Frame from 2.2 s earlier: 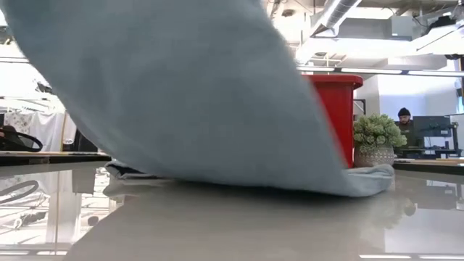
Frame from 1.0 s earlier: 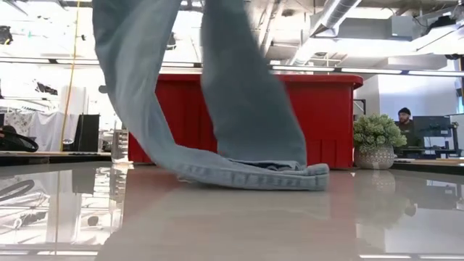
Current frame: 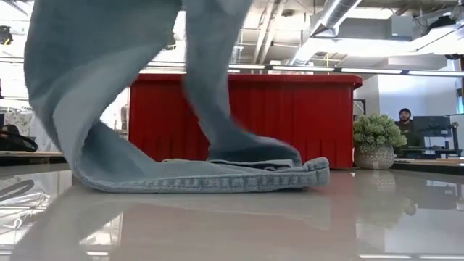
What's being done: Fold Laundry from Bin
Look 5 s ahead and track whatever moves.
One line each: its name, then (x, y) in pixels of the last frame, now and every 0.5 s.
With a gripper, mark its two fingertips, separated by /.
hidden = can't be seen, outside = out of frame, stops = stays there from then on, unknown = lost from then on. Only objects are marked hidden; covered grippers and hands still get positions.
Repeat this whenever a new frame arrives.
light blue jeans: (151, 87) (132, 91) (130, 91) (147, 93) (149, 95) (142, 97) (180, 91) (194, 91) (183, 92) (171, 93) (160, 94)

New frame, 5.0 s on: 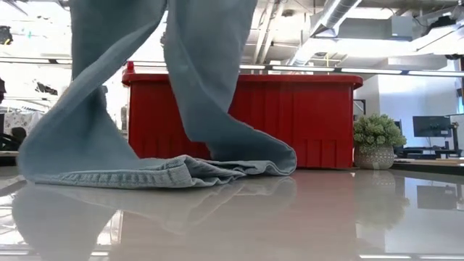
light blue jeans: (160, 94) (147, 97) (137, 99) (135, 99) (135, 99) (135, 99) (136, 99) (136, 99) (138, 99) (149, 101) (181, 105)

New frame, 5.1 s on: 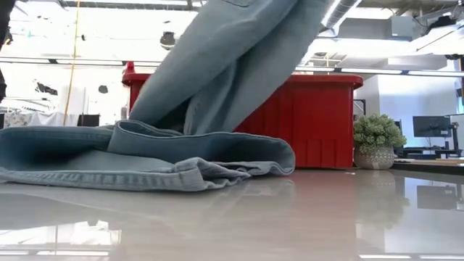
light blue jeans: (187, 106) (216, 117) (236, 125) (222, 120) (212, 115) (213, 113) (215, 113) (216, 117) (222, 123) (223, 124) (243, 134)
robot's left gripper: outside outside outside (283, 2)/outside (289, 27)/(321, 13) outside outside (291, 40)/(318, 31) (288, 69)/(316, 71) (294, 79)/(303, 79) outside

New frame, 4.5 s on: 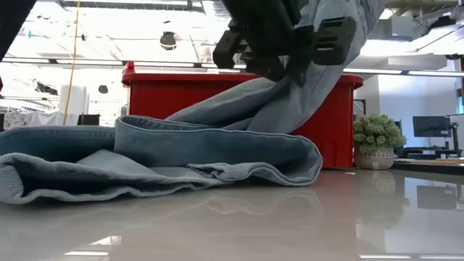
light blue jeans: (223, 124) (243, 134) (254, 130) (210, 130) (232, 76) (214, 80) (203, 80) (231, 83) (242, 87) (190, 92) (168, 96)
robot's left gripper: (294, 79)/(303, 79) outside outside outside outside outside outside outside outside outside outside

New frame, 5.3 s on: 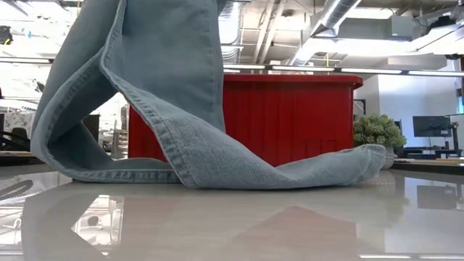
light blue jeans: (166, 96) (166, 96) (173, 96) (330, 109) (313, 105) (313, 110) (313, 109) (310, 109) (300, 106) (278, 101) (253, 101)
robot's left gripper: outside outside outside outside outside (264, 17)/(265, 17) (275, 17)/(277, 20) (233, 53)/(232, 51) (127, 41)/(126, 40) outside outside
robot's right gripper: outside outside outside outside (297, 0)/(297, 1) (287, 17)/(287, 18) (288, 13)/(287, 14) (286, 17)/(286, 18) (288, 18)/(288, 19) outside outside

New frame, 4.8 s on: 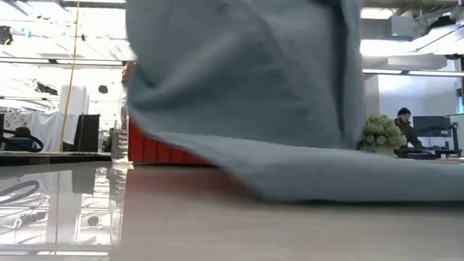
light blue jeans: (265, 98) (234, 105) (204, 113) (202, 114) (208, 112) (207, 114) (211, 116) (218, 117) stops
robot's left gripper: outside outside outside outside outside outside outside outside (55, 98)/(57, 83) (64, 85)/(64, 78) (28, 126)/(17, 120)
robot's right gripper: outside (386, 14)/(366, 54) (421, 172)/(411, 179) outside outside/(340, 31) (308, 134)/(303, 147) (435, 192)/(402, 191) (405, 173)/(386, 175) (392, 171)/(376, 174) stops

